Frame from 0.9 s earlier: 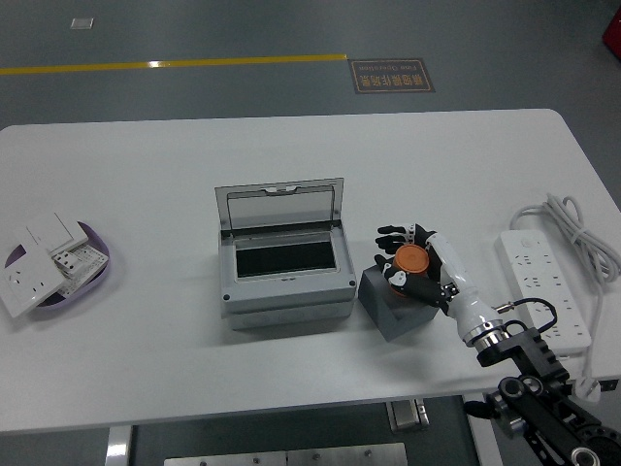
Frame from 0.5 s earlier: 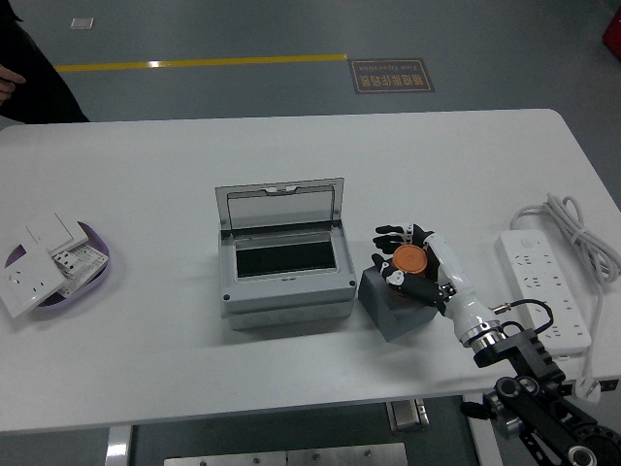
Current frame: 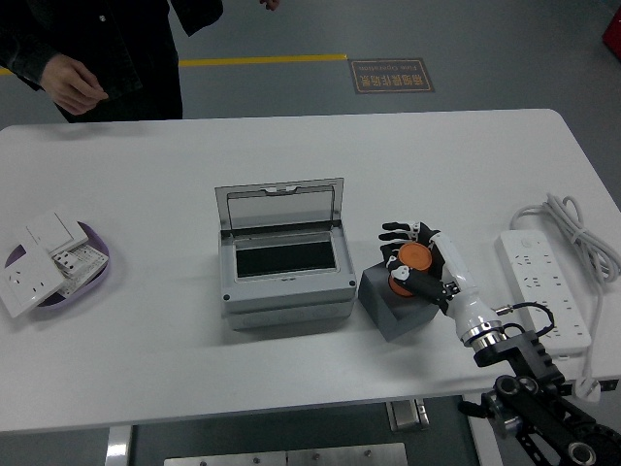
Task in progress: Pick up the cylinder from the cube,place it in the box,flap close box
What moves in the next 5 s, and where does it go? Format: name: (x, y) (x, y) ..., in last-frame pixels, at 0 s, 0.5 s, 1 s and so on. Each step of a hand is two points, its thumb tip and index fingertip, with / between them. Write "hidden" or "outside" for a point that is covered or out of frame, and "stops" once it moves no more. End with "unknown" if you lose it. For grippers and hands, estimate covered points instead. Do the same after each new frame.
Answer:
orange cylinder: (410, 269) (415, 265) (347, 237) (307, 238) (298, 240) (292, 250) (288, 257) hidden (277, 255) stops
gray box with transparent flap: (285, 255) (285, 255) (285, 255) (285, 255) (285, 255) (285, 255) (285, 255) (286, 256) (286, 259) (287, 265) (288, 270)
white and black robot hand: (383, 249)/(383, 226) (389, 242)/(382, 222) (310, 226)/(300, 209) (267, 245)/(254, 231) (258, 249)/(243, 234) (251, 249)/(237, 231) (242, 246)/(231, 223) (249, 216)/(242, 184) (274, 190)/(269, 159) (282, 225)/(276, 195) (292, 232)/(283, 210)
human hand on the left: (100, 90)/(107, 97) (191, 111)/(194, 132) (238, 170)/(213, 214) (248, 183)/(218, 231) (247, 183)/(219, 231) (248, 183)/(219, 231) (248, 183)/(219, 230) (247, 183)/(219, 231) (245, 184)/(218, 231) (248, 185)/(219, 232) (240, 185)/(214, 229)
human hand on the right: (261, 2)/(272, 10) (312, 117)/(329, 138) (313, 167)/(348, 194) (310, 180)/(348, 217) (309, 179)/(346, 216) (310, 179)/(346, 218) (311, 179)/(347, 219) (312, 178)/(347, 221) (313, 177)/(346, 226) (316, 181)/(349, 214) (344, 192)/(381, 213)

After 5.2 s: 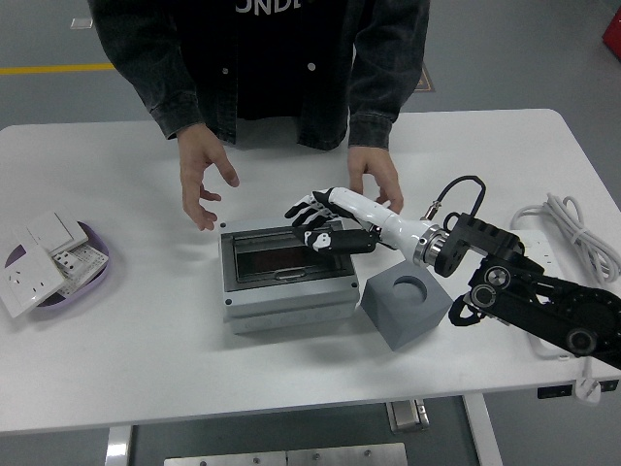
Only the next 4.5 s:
gray cube with round hole: (407, 303) (399, 281) (397, 268) stops
white and black robot hand: (296, 234)/(286, 216) (347, 170)/(355, 139) (446, 136)/(446, 109) (496, 148)/(491, 107) (490, 173)/(486, 132) (500, 177)/(498, 136) (517, 171)/(516, 133) (527, 169)/(526, 131) (528, 163)/(526, 123) (525, 159)/(523, 117)
human hand on the left: (236, 184)/(212, 228) (163, 114)/(125, 139) (73, 79)/(35, 100) outside outside outside outside outside outside outside
human hand on the right: (356, 197)/(394, 214) (417, 299)/(448, 310) (329, 163)/(385, 166) outside outside outside outside outside outside outside

